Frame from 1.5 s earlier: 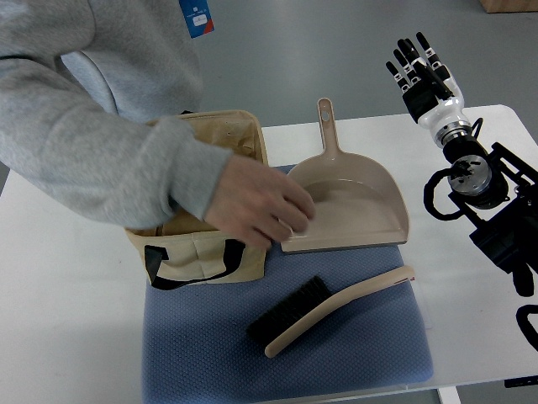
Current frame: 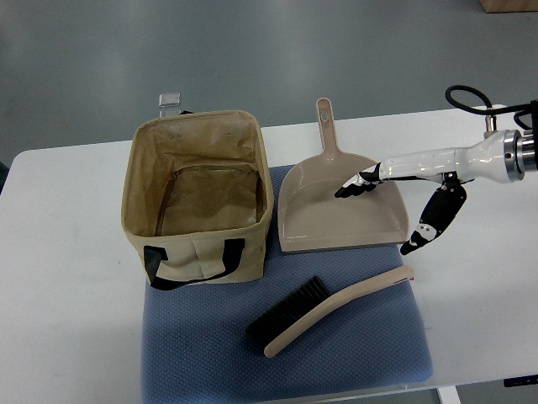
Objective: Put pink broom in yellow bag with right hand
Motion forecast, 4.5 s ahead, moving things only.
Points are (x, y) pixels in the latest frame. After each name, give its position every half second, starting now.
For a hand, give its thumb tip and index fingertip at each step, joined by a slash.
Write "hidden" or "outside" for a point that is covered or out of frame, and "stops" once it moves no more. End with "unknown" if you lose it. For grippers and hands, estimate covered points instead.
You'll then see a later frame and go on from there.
pink broom with black bristles: (321, 310) (321, 310) (321, 310) (321, 310) (330, 313) (361, 220) (328, 96) (244, 103) (218, 152) (227, 180)
black and white robot hand: (403, 252)/(336, 195) (389, 293)/(327, 240) (384, 308)/(334, 269) (381, 301)/(350, 284) (378, 283)/(359, 274) (418, 188)/(398, 179) (397, 67)/(376, 53) (299, 76)/(282, 63) (264, 122)/(242, 105) (272, 146)/(235, 113)

